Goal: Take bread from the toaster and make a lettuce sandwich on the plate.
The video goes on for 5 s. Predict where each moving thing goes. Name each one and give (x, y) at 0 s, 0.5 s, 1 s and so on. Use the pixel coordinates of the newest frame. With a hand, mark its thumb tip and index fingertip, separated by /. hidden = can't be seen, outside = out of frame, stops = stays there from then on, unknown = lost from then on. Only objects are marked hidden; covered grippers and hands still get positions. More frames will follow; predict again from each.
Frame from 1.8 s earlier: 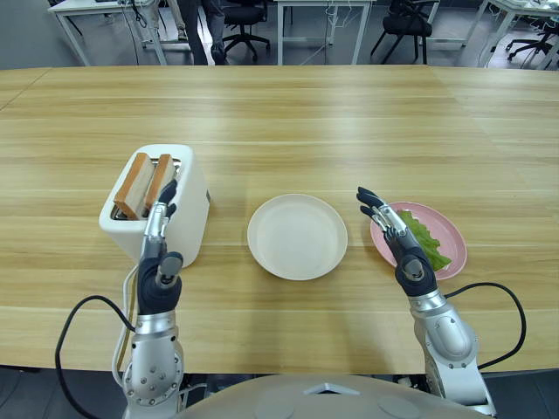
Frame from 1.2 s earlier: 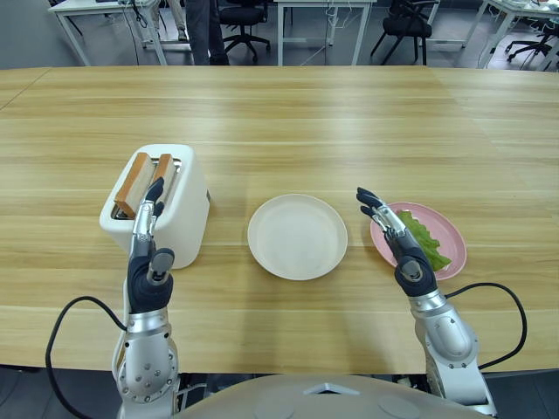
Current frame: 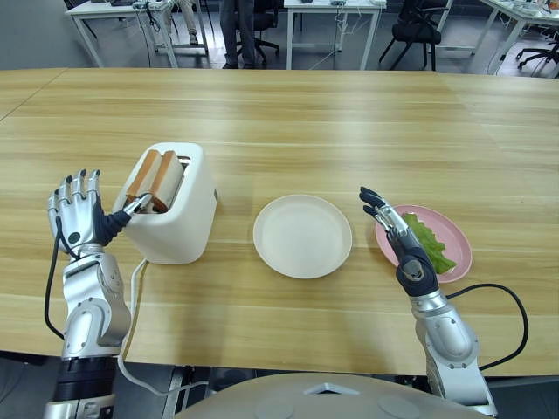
bread slice: (144, 181) (137, 181) (148, 173) (129, 146) (129, 103) (277, 172) (304, 219) (304, 234) (299, 236) stops
green lettuce leaf: (425, 244) (425, 244) (429, 246) (427, 246) (426, 247) (426, 246) (420, 241) (425, 237) (425, 234) (375, 225) (314, 215)
cream plate: (302, 237) (302, 237) (306, 237) (305, 237) (305, 237) (304, 237) (302, 236) (299, 236) (294, 231) stops
pink plate: (424, 244) (424, 244) (428, 245) (427, 245) (427, 245) (427, 243) (424, 240) (429, 234) (435, 232) stops
left robot hand: (149, 196)/(98, 170) (137, 195)/(114, 183) (144, 180)/(125, 169) (102, 139)/(81, 133) (80, 85)/(53, 75) (245, 145)/(228, 138) (287, 195)/(277, 189) (301, 220)/(283, 207) (303, 220)/(278, 189) (252, 214)/(215, 180) (188, 208)/(139, 175)
right robot hand: (412, 266)/(361, 187) (412, 266)/(361, 187) (411, 266)/(359, 188) (409, 262)/(361, 183) (399, 237)/(380, 167) (405, 233)/(414, 183) (413, 256)/(424, 217) (423, 258)/(431, 229) (432, 245)/(430, 225) (386, 232)/(379, 214) (326, 219)/(317, 202)

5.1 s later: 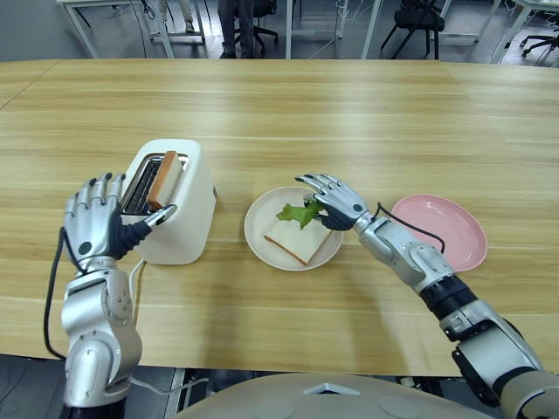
bread slice: (298, 236) (297, 236) (299, 236) (300, 236) (300, 236) (300, 236) (298, 235) (298, 236) (299, 238) (290, 250) (289, 261)
bread slice: (165, 182) (164, 181) (163, 175) (147, 111) (265, 116) (300, 214) (297, 223) (296, 227) (295, 231) (285, 244) (284, 252)
green lettuce leaf: (301, 213) (298, 219) (289, 228) (291, 228) (291, 228) (291, 228) (289, 226) (289, 228) (289, 229) (281, 241) (277, 250)
cream plate: (293, 228) (293, 228) (294, 228) (295, 228) (295, 228) (295, 228) (293, 227) (296, 229) (298, 231) (290, 244) (286, 255)
left robot hand: (176, 207)/(123, 175) (182, 193)/(153, 177) (169, 182)/(149, 168) (141, 114)/(112, 96) (245, 119)/(222, 105) (286, 207)/(273, 198) (286, 216)/(275, 208) (275, 199)/(254, 173) (265, 183)/(233, 138) (252, 197)/(221, 145) (241, 248)/(234, 214)
right robot hand: (314, 216)/(305, 200) (307, 232)/(297, 207) (298, 249)/(289, 202) (307, 258)/(300, 209) (345, 237)/(350, 182) (344, 273)/(334, 203) (309, 298)/(293, 240) (304, 289)/(291, 241) (298, 281)/(289, 242) (289, 274)/(281, 240) (316, 272)/(307, 247)

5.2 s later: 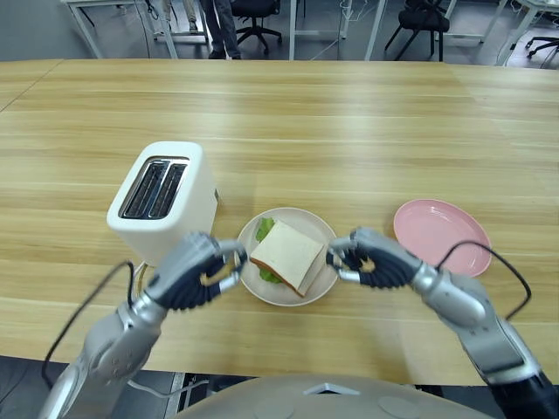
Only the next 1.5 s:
bread slice: (292, 263) (294, 247) (296, 231) (297, 222)
bread slice: (286, 253) (289, 238) (291, 224) (292, 215)
green lettuce leaf: (279, 251) (281, 237) (283, 223) (285, 214)
cream plate: (288, 257) (291, 242) (293, 226) (294, 217)
left robot hand: (238, 273)/(244, 251) (252, 269)/(256, 252) (265, 264)/(269, 253) (273, 262)/(276, 254)
right robot hand: (337, 272)/(328, 253) (325, 274)/(317, 257) (313, 276)/(306, 261) (306, 277)/(300, 263)

